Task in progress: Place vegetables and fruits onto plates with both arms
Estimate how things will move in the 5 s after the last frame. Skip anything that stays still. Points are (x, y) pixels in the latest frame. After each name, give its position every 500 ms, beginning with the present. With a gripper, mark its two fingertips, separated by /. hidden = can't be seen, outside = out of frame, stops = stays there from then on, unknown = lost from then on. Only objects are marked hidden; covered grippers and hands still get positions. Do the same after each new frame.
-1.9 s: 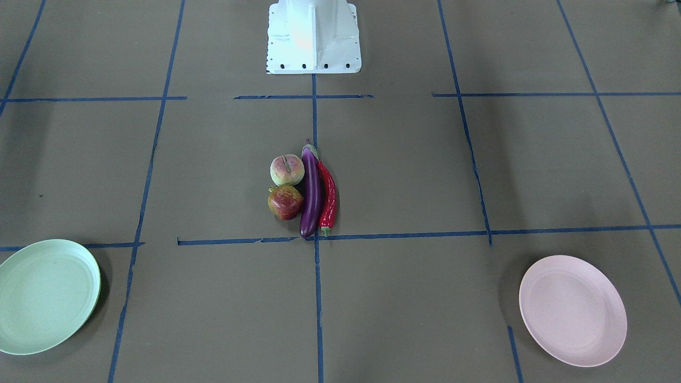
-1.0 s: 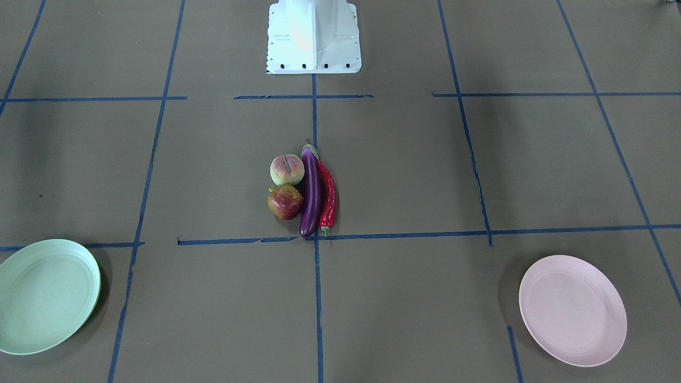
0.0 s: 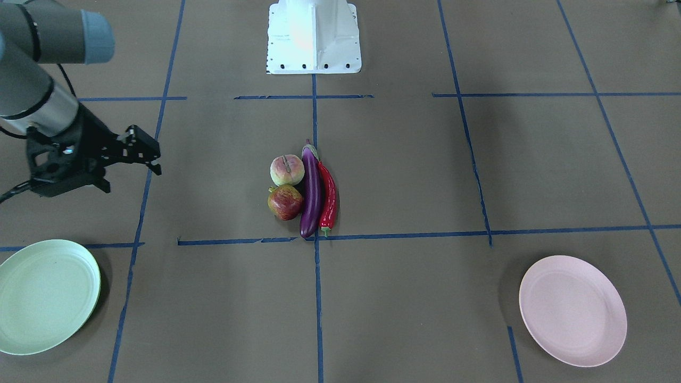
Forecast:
pale pink peach: (287, 170) (287, 170) (287, 170) (279, 167) (272, 164) (258, 163) (178, 187) (116, 221) (54, 254) (24, 269) (24, 265)
robot's left gripper: outside outside outside outside outside outside outside outside/(678, 142) outside/(677, 142) outside/(677, 142) outside/(668, 154)
robot's right gripper: (188, 168)/(142, 183) (287, 171)/(245, 179) (310, 171)/(272, 175) (302, 166)/(265, 169) (301, 165)/(266, 168) (278, 153)/(244, 156) (196, 172)/(157, 183) (97, 223)/(56, 244) (39, 254)/outside (30, 249)/outside (27, 248)/outside

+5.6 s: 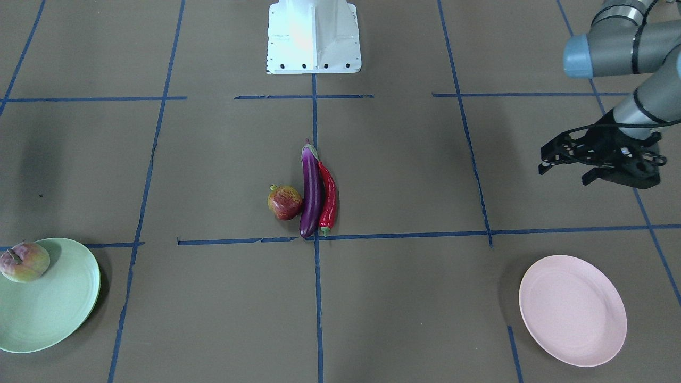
purple eggplant: (311, 191) (311, 191) (311, 191) (311, 191) (312, 191) (317, 192) (326, 193) (412, 226) (539, 277) (563, 289) (588, 301)
robot's left gripper: (583, 181)/(543, 172) (447, 170)/(410, 165) (353, 183)/(315, 186) (325, 184)/(288, 188) (319, 179)/(288, 181) (316, 178)/(293, 179) (329, 177)/(315, 178) (431, 201)/(419, 205) (549, 267)/(538, 273) (595, 287)/(582, 292) (628, 274)/(589, 282)
robot's right gripper: outside outside outside outside outside outside outside outside outside outside (42, 207)/outside

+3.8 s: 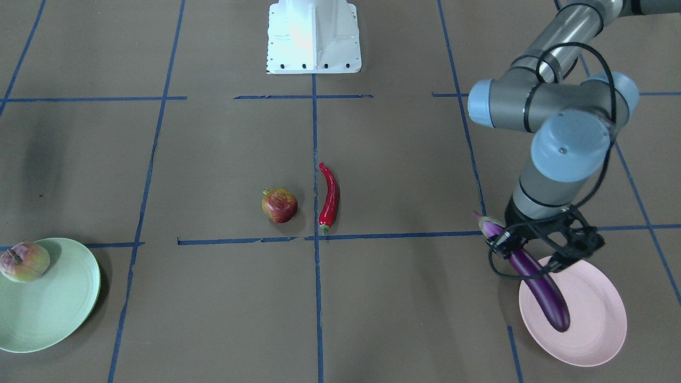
red-green pomegranate: (280, 205) (280, 205) (280, 205) (280, 205) (280, 205) (280, 205) (280, 205) (280, 206) (279, 207) (263, 216) (200, 247)
purple eggplant: (530, 272) (555, 285) (579, 297) (604, 310) stops
robot's left gripper: (512, 247)/(500, 253) (589, 285)/(577, 290) (612, 283)/(584, 290) (633, 256)/(592, 261) (629, 241)/(589, 244) (627, 239)/(587, 243) (627, 238)/(587, 242) (626, 238)/(586, 242) stops
robot's right gripper: outside outside (17, 210)/outside (105, 199)/(60, 213) (204, 194)/(161, 204) (280, 206)/(237, 213) (302, 199)/(263, 212) (299, 199)/(262, 215) (298, 198)/(265, 212) (284, 210)/(255, 221) (201, 254)/(164, 269)

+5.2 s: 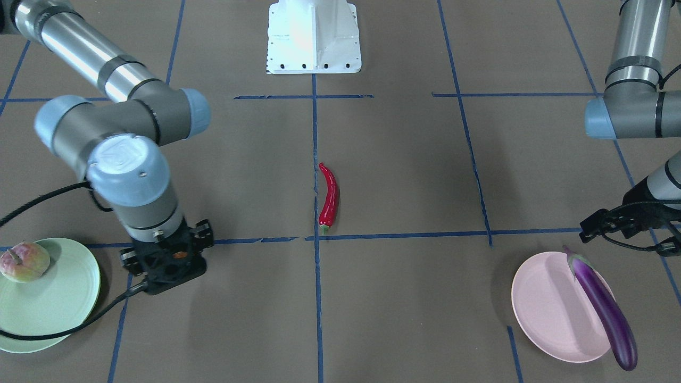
red-green pomegranate: (176, 259) (125, 284) (74, 309) (37, 327) (41, 325) stops
red chili pepper: (330, 198) (330, 198) (330, 198) (330, 198) (330, 198) (330, 198) (329, 198) (328, 198) (331, 200) (385, 229) (483, 280)
robot's left gripper: (621, 234)/(583, 239) (621, 234)/(582, 239) (620, 234)/(581, 238) (577, 229)/(539, 230) (479, 217)/(443, 220) (395, 196)/(359, 199) (349, 189)/(313, 192) (336, 190)/(315, 192) (331, 192)/(322, 193) (371, 217)/(363, 220) (492, 274)/(485, 280)
robot's right gripper: (141, 270)/(102, 288) (41, 277)/(0, 301) (41, 280)/outside (18, 286)/outside outside outside outside outside stops

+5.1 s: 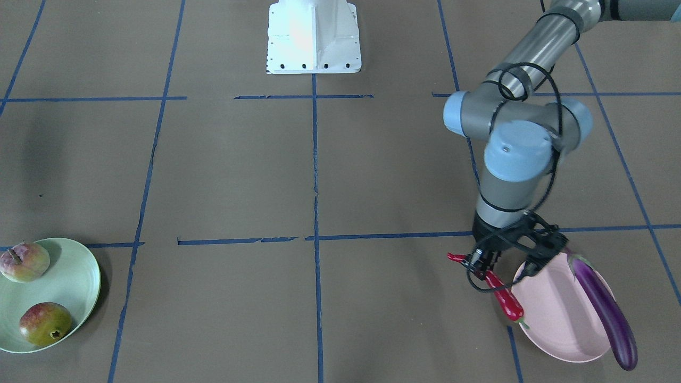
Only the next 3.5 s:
red chili pepper: (494, 286) (532, 298) (566, 310) stops
robot's left gripper: (504, 279)/(497, 285) (564, 296)/(555, 301) (600, 277)/(561, 282) (669, 244)/(621, 240) outside/(672, 160) outside outside outside

